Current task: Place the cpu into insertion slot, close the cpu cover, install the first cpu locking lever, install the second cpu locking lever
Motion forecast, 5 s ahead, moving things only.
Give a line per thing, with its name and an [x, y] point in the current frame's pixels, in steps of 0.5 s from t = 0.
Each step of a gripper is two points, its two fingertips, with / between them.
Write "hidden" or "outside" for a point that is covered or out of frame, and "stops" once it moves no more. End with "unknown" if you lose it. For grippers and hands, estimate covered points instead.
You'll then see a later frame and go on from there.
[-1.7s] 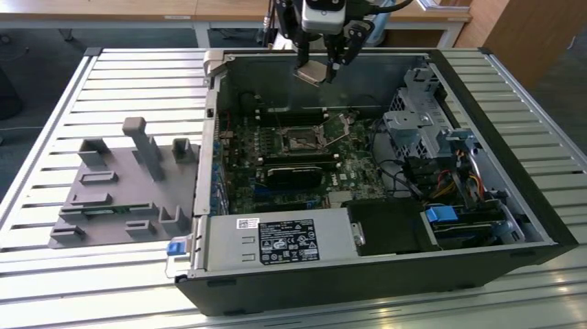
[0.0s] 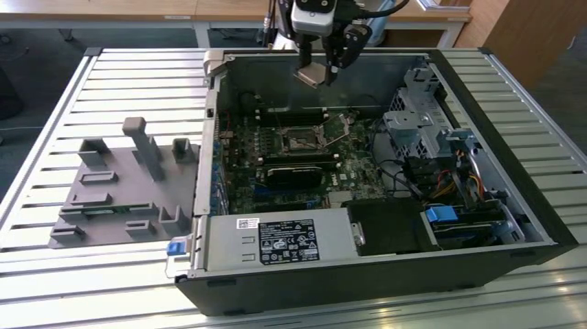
square silver CPU: [313, 75] [312, 76] [312, 77] [312, 78] [312, 80] [311, 81] [311, 82] [310, 83] stops
gripper: [329, 103]/[307, 90] [329, 104]/[308, 90] [329, 105]/[308, 91] [328, 107]/[308, 92] [328, 108]/[309, 93] [327, 110]/[309, 94] [326, 112]/[308, 96] [325, 113]/[308, 97] stops

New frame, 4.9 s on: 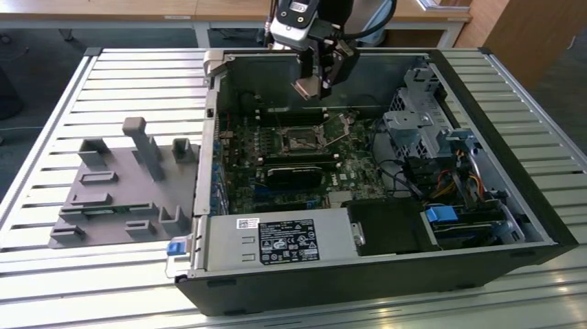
square silver CPU: [309, 87] [309, 88] [309, 90] [309, 91] [309, 93] [308, 95] [308, 97] [307, 99] [307, 101] stops
gripper: [324, 117]/[308, 100] [324, 118]/[308, 101] [324, 119]/[307, 102] [324, 120]/[307, 104] [323, 122]/[307, 106] [323, 125]/[308, 108] [322, 127]/[309, 109] [321, 128]/[310, 110] [320, 130]/[312, 111] stops

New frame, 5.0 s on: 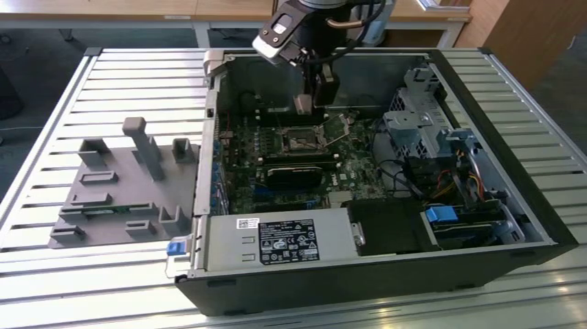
square silver CPU: [307, 104] [307, 105] [307, 107] [307, 108] [306, 109] [306, 110] [306, 112] [305, 114] [305, 117] stops
gripper: [319, 134]/[312, 115] [319, 136]/[312, 117] [319, 136]/[312, 118] [319, 137]/[312, 119] [319, 139]/[312, 120] [318, 140]/[311, 121] [317, 141]/[311, 122] [317, 143]/[310, 125] [317, 146]/[310, 128] stops

